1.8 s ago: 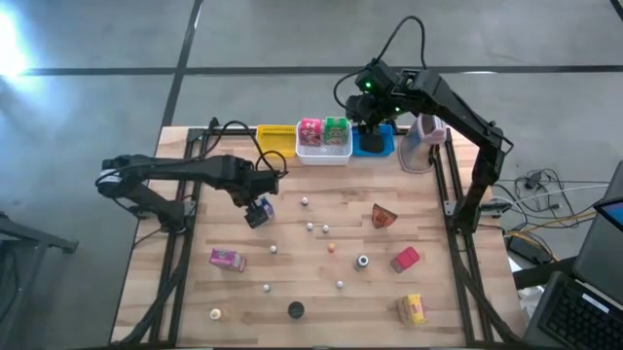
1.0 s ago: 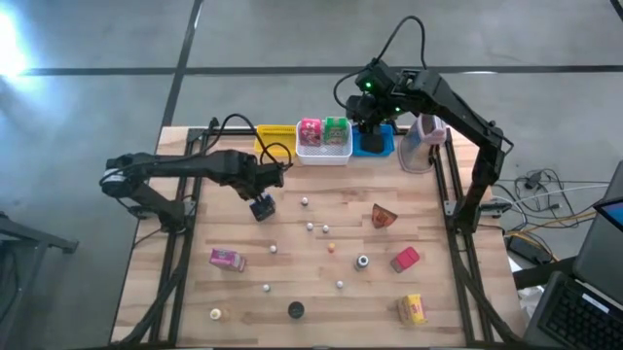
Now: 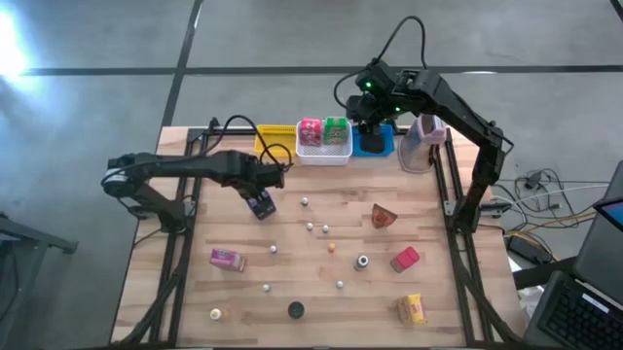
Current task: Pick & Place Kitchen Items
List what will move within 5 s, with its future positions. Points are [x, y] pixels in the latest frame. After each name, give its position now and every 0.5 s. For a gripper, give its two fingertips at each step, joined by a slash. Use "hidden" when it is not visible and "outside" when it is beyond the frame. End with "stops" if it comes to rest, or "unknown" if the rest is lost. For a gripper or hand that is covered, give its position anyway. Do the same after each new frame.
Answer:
blue and purple carton: [264, 207] [264, 207] [264, 207] [264, 207] [264, 207] [266, 205] [272, 192] [288, 167] [294, 163] [300, 159] [303, 164]
robot's left gripper: [251, 186]/[263, 204] [253, 189]/[264, 207] [255, 191]/[266, 209] [254, 195]/[265, 213] [257, 197]/[265, 212] [258, 200]/[263, 211] [267, 182]/[265, 195] [279, 156]/[279, 168] [283, 158]/[286, 170] [290, 154]/[293, 165] [293, 160]/[295, 172]
robot's right gripper: [353, 129]/[353, 120] [353, 127]/[353, 121] [353, 126]/[353, 122] [353, 127]/[353, 121] [353, 127]/[353, 121] [353, 125]/[353, 123] [356, 132]/[356, 128] [349, 138]/[349, 137] [330, 149]/[330, 149] [324, 161]/[323, 154] [314, 171]/[311, 154]

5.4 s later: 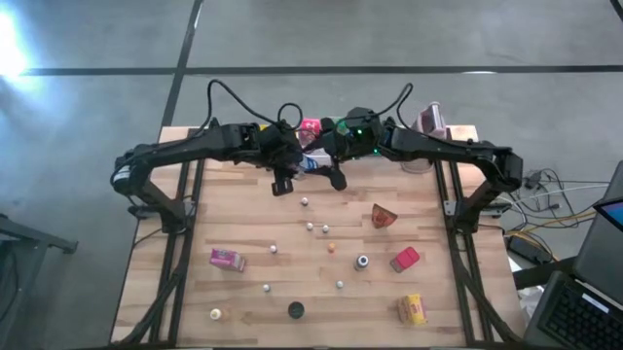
blue and purple carton: [306, 165] [306, 165] [307, 164] [309, 163] [309, 163] [307, 162] [303, 151] [307, 133] [318, 128] [330, 127] [343, 125]
robot's left gripper: [294, 160]/[296, 172] [294, 160]/[296, 172] [296, 159]/[298, 171] [297, 159]/[299, 170] [297, 158]/[299, 171] [286, 150]/[288, 170] [264, 143]/[271, 163] [261, 155]/[268, 172] stops
robot's right gripper: [304, 171]/[301, 151] [297, 169]/[294, 150] [296, 168]/[294, 154] [296, 166]/[295, 156] [296, 166]/[295, 156] [298, 166]/[297, 157] [301, 152]/[302, 144] [304, 135]/[307, 129] [322, 123]/[328, 120] [339, 124]/[345, 123] [339, 127]/[344, 127]

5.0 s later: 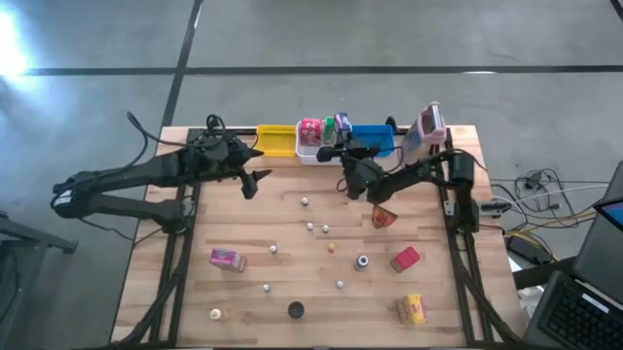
blue and purple carton: [343, 125] [342, 127] [342, 129] [341, 132] [339, 134] [339, 139] stops
robot's left gripper: [263, 153]/[271, 170] [263, 154]/[271, 171] [263, 154]/[271, 171] [263, 154]/[271, 171] [263, 155]/[271, 171] [264, 156]/[271, 173] [264, 156]/[271, 173] [261, 158]/[268, 175] [242, 181]/[244, 200] [211, 198]/[214, 215] [197, 206]/[199, 224]
robot's right gripper: [339, 127]/[344, 127] [337, 130]/[341, 130] [339, 130]/[343, 130] [338, 133]/[342, 133] [335, 136]/[343, 136] [333, 136]/[344, 136] [338, 122]/[351, 120] [352, 126]/[361, 120] [357, 141]/[360, 137] stops

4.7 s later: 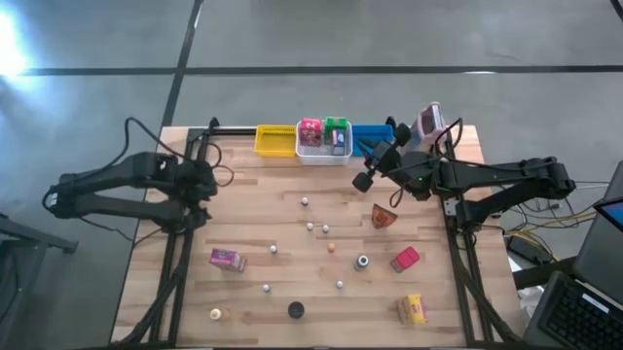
robot's left gripper: [207, 201]/[209, 218] [191, 208]/[193, 225] [196, 215]/[197, 231] [207, 210]/[206, 227] [220, 217]/[217, 236] [211, 226]/[210, 245] [207, 226]/[207, 245] [204, 229]/[204, 248] [207, 238]/[205, 258] [214, 241]/[211, 261] [219, 246]/[216, 267]

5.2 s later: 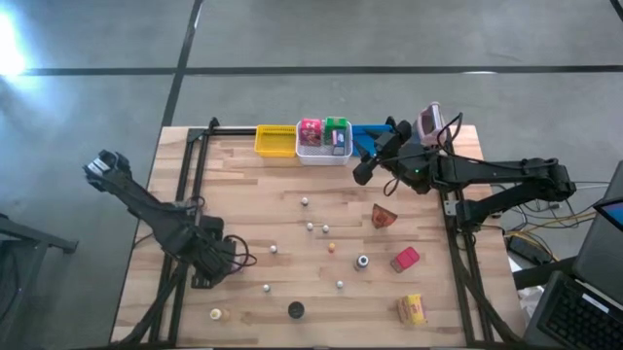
magenta carton: [228, 260] [228, 260] [228, 260] [228, 260] [232, 253] [246, 230] [275, 185] [306, 149] [316, 140] [325, 141] [329, 141]
robot's left gripper: [219, 246]/[216, 267] [219, 247]/[216, 266] [222, 249]/[219, 267] [221, 251]/[219, 265] [223, 250]/[222, 262] [234, 227]/[237, 238] [268, 176]/[276, 184] [297, 149]/[305, 155] [303, 142]/[313, 147] [314, 140]/[324, 143] [312, 143]/[322, 144]
robot's right gripper: [353, 140]/[363, 130] [353, 141]/[363, 130] [353, 140]/[363, 130] [354, 139]/[362, 131] [355, 138]/[361, 132] [356, 137]/[360, 133] [361, 136]/[365, 132] [381, 120]/[387, 117] [388, 118]/[392, 116] stops

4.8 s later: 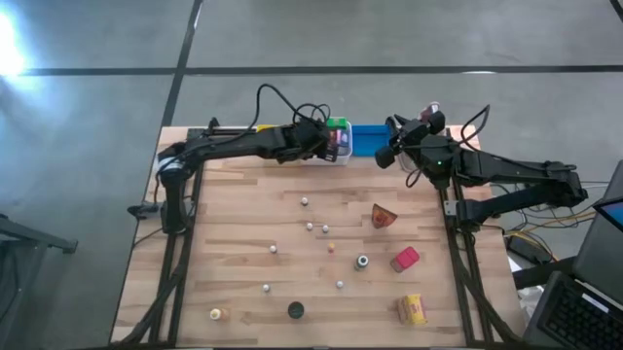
robot's left gripper: [313, 143]/[323, 145] [315, 147]/[324, 148] [317, 146]/[327, 147] [319, 143]/[329, 144] [324, 142]/[337, 145] [317, 129]/[329, 134] [301, 131]/[312, 142] [277, 153]/[283, 166] [255, 148]/[260, 162] stops
robot's right gripper: [387, 121]/[394, 116] [385, 123]/[394, 117] [385, 125]/[391, 121] [386, 125]/[390, 122] [384, 126]/[392, 121] [384, 126]/[392, 121] [383, 139]/[386, 136] [408, 141]/[409, 140] [430, 134]/[430, 134] stops

